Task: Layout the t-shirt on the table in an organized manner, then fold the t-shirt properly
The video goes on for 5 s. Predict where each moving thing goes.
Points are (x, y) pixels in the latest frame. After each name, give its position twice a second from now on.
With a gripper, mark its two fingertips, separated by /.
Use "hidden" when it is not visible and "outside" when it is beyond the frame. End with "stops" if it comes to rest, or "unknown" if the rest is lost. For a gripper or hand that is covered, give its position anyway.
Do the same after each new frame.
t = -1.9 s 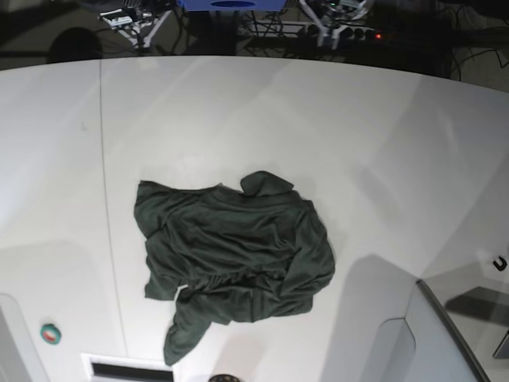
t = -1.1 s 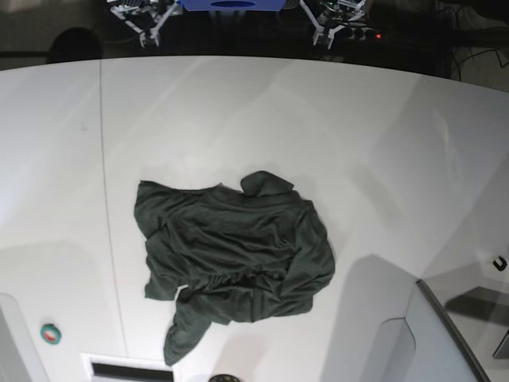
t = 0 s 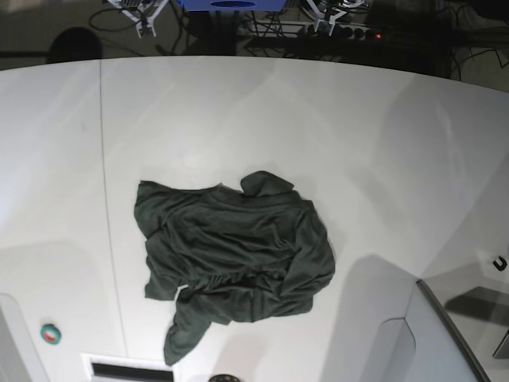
robot's left gripper: (320, 6)/(320, 6) (325, 7)/(316, 5) (320, 6)/(320, 6) (320, 7)/(320, 7) (331, 16)/(331, 16) (350, 28)/(350, 27) (360, 116)/(360, 116) (369, 147)/(357, 147) (387, 144)/(368, 144) (396, 145)/(377, 146) (396, 145)/(378, 146)
robot's right gripper: (154, 4)/(154, 4) (174, 2)/(135, 8) (156, 3)/(153, 4) (154, 3)/(154, 4) (116, 4)/(116, 4) (85, 43)/(85, 43) (167, 164)/(166, 164) (209, 196)/(187, 184) (226, 203)/(207, 187) (227, 214)/(209, 198) (221, 205)/(220, 204)

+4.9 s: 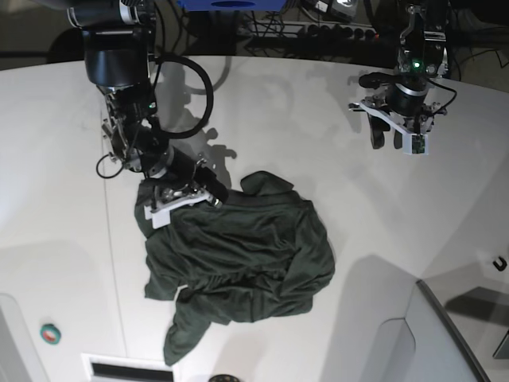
dark green t-shirt: (234, 255) (222, 252) (181, 244) (160, 239) (154, 236) (151, 236) (146, 237) (141, 235) (140, 235) (136, 232) (126, 225)
robot's right gripper: (222, 204)/(221, 203) (206, 195)/(205, 194) (41, 226)/(41, 225) (68, 193)/(58, 175) (110, 198)/(90, 187) (91, 188)/(90, 187) (64, 194)/(55, 188) (92, 186)/(80, 164) (89, 194)/(80, 171) (69, 173)/(69, 172) (39, 195)/(39, 194)

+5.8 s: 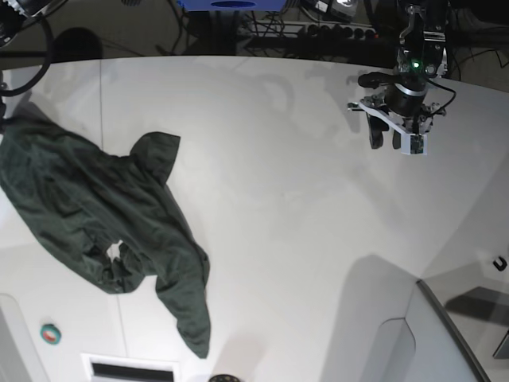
dark green t-shirt: (109, 215) (106, 212) (104, 209) (104, 209) (104, 209) (104, 209) (104, 209) (114, 206) (126, 200) (136, 186) (145, 172)
robot's left gripper: (395, 145)/(377, 145) (395, 145)/(377, 145) (395, 142)/(377, 142) (395, 139)/(377, 139) (395, 139)/(377, 139) (395, 141)/(376, 141) (395, 141)/(376, 141) (395, 142)/(377, 142) (398, 150)/(380, 150) (377, 163)/(358, 162) (253, 207)/(253, 207)
robot's right gripper: outside (115, 167)/(105, 147) (143, 176)/(135, 155) (129, 175)/(124, 164) (128, 169)/(128, 168) (131, 180)/(130, 179) (131, 190)/(131, 189) (178, 173)/(177, 172) (204, 131)/(203, 130) (227, 98)/(211, 91) (81, 162)/(71, 147)

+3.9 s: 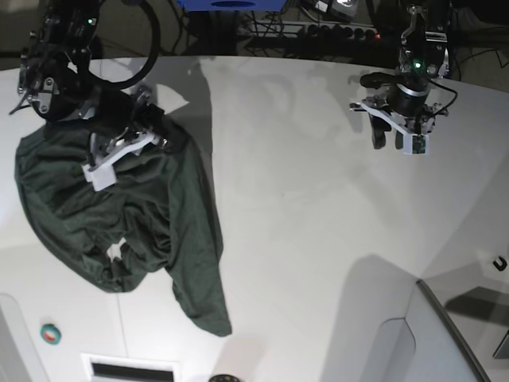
dark green t-shirt: (124, 203) (134, 189) (143, 175) (146, 170) (147, 172) (154, 171) (156, 171) (166, 179) (182, 184) (188, 177) (194, 177)
robot's left gripper: (397, 146)/(379, 146) (394, 165)/(375, 165) (291, 194)/(276, 190) (200, 185)/(200, 185) (234, 194)/(234, 194) (295, 194)/(295, 194) (229, 242)/(229, 242) (270, 240)/(270, 240) (343, 228)/(343, 228) (336, 249)/(336, 249) (287, 241)/(286, 241)
robot's right gripper: (189, 148)/(187, 147) (235, 87)/(226, 84) (95, 150)/(84, 134) (48, 157)/(48, 157) (35, 164)/(35, 164) (14, 165)/(14, 165) (24, 176)/(24, 176) (38, 158)/(38, 158) (32, 164)/(32, 164) (34, 178)/(34, 178) (45, 175)/(45, 175)

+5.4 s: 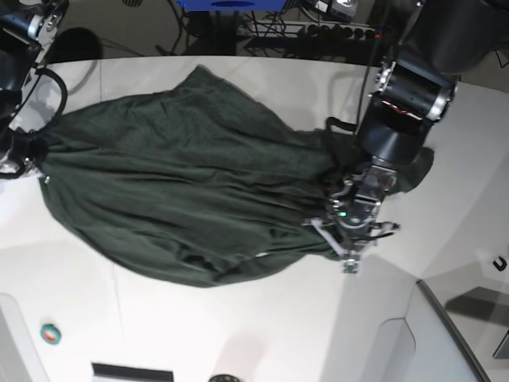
dark green t-shirt: (210, 179) (215, 182) (219, 185) (223, 187) (223, 188) (224, 188) (224, 189) (224, 189) (224, 189) (224, 188) (219, 186)
robot's left gripper: (350, 240)/(349, 240) (344, 258)/(344, 258) (316, 232)/(315, 232) (319, 255)/(319, 255) (316, 279)/(315, 279) (414, 195)/(414, 195) (470, 135)/(457, 141) (467, 123)/(454, 128) (461, 122)/(448, 128) (462, 122)/(449, 128) (461, 128)/(448, 134)
robot's right gripper: (42, 164)/(42, 164) (40, 197)/(39, 197) (77, 208)/(76, 208) (61, 232)/(61, 232) (49, 248)/(49, 248) (108, 165)/(88, 154) (181, 167)/(155, 172) (200, 157)/(177, 167) (187, 160)/(187, 160) (183, 147)/(183, 147) (174, 127)/(165, 130)

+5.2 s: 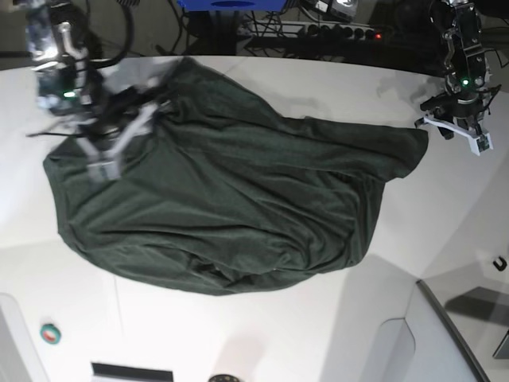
dark green t-shirt: (216, 185) (215, 184) (214, 185) (215, 187) (215, 187) (218, 199) (220, 206) stops
robot's left gripper: (461, 129)/(448, 135) (463, 139)/(450, 145) (463, 138)/(450, 144) (390, 215)/(373, 218) (318, 226)/(317, 226) (330, 235)/(330, 235) (330, 264)/(330, 264) (339, 278)/(334, 279) (420, 180)/(391, 184) (383, 160)/(379, 161) (374, 161)/(374, 161)
robot's right gripper: (155, 138)/(131, 140) (169, 104)/(145, 107) (136, 101)/(135, 101) (114, 153)/(94, 152) (76, 190)/(62, 186) (72, 202)/(70, 201) (56, 224)/(54, 224) (54, 257)/(37, 253) (77, 210)/(53, 204) (84, 206)/(60, 200) (84, 205)/(60, 199)

